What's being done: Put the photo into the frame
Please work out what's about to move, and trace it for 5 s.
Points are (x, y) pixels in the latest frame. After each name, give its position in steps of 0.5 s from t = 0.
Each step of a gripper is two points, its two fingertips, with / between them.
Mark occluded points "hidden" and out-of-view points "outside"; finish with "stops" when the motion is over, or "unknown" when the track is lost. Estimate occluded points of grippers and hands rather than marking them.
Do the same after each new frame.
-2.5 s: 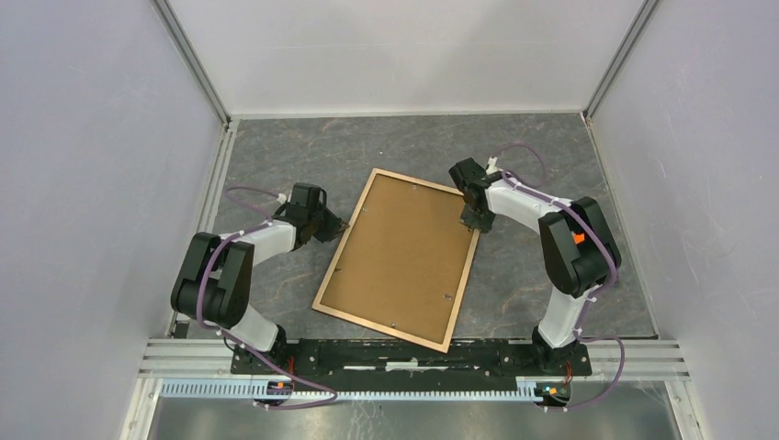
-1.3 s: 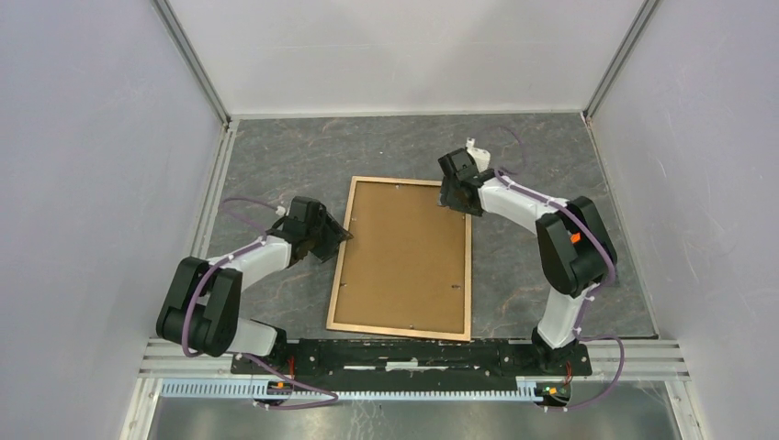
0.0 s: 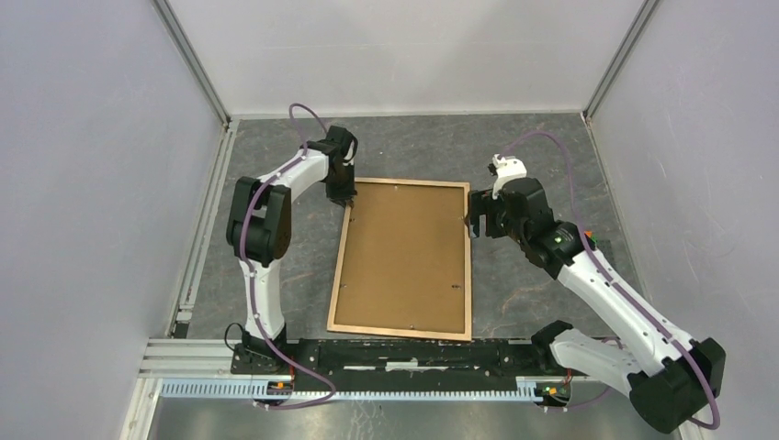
picture frame: (405, 255) (395, 250) (402, 242) (404, 238) (404, 238) (404, 238) (404, 238) (405, 234) stops
robot's left gripper: (348, 206)/(349, 206) (320, 229)/(321, 229) (323, 230)/(324, 229) (324, 230)/(325, 229) (323, 230)/(324, 229) (323, 229)/(324, 228) (323, 229)/(324, 228) (325, 224)/(326, 223) stops
robot's right gripper: (467, 219)/(499, 212) (457, 246)/(485, 237) (455, 246)/(484, 243) (460, 232)/(489, 237) (461, 230)/(489, 234) (464, 231)/(482, 232) (469, 231)/(479, 229) (472, 227)/(478, 225) stops

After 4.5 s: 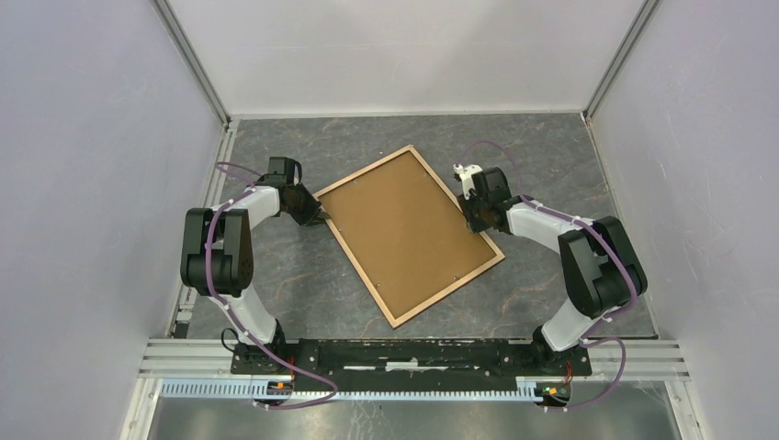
picture frame: (405, 230) (405, 229) (405, 228) (405, 228) (402, 230) (394, 236) (392, 232) (398, 225) (413, 218) (368, 173) (382, 143)
robot's left gripper: (325, 219)/(326, 217) (324, 219)/(327, 216) (316, 204)/(340, 189) (393, 257)/(420, 271) (411, 286)/(435, 309) (423, 286)/(446, 313) (419, 274)/(431, 294) (422, 272)/(425, 279) (445, 227)/(452, 235) (372, 132)/(382, 133) (343, 94)/(347, 87)
robot's right gripper: (471, 224)/(478, 220) (470, 224)/(480, 219) (478, 225)/(499, 232) (482, 267)/(487, 271) (479, 265)/(487, 272) (478, 268)/(478, 268) (475, 262)/(475, 262) (477, 220)/(497, 242) (614, 143)/(652, 162) (608, 146)/(653, 165) (602, 149)/(647, 168)

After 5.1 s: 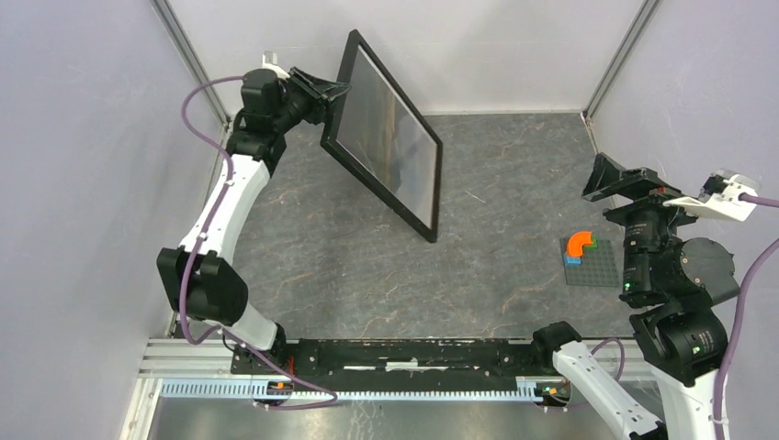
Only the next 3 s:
picture frame: (386, 139) (459, 163) (504, 185) (511, 183) (506, 188) stops
robot's left gripper: (348, 94)/(350, 87) (411, 143)/(413, 137) (435, 163)/(437, 158) (439, 163)/(444, 154) (398, 168)/(420, 154) (338, 145)/(367, 148) (294, 168)/(319, 182)
robot's right gripper: (601, 150)/(646, 168) (574, 159)/(618, 173) (572, 166)/(616, 180) (568, 172)/(612, 186) (552, 174)/(597, 182) (545, 172)/(593, 168) (552, 173)/(602, 166)

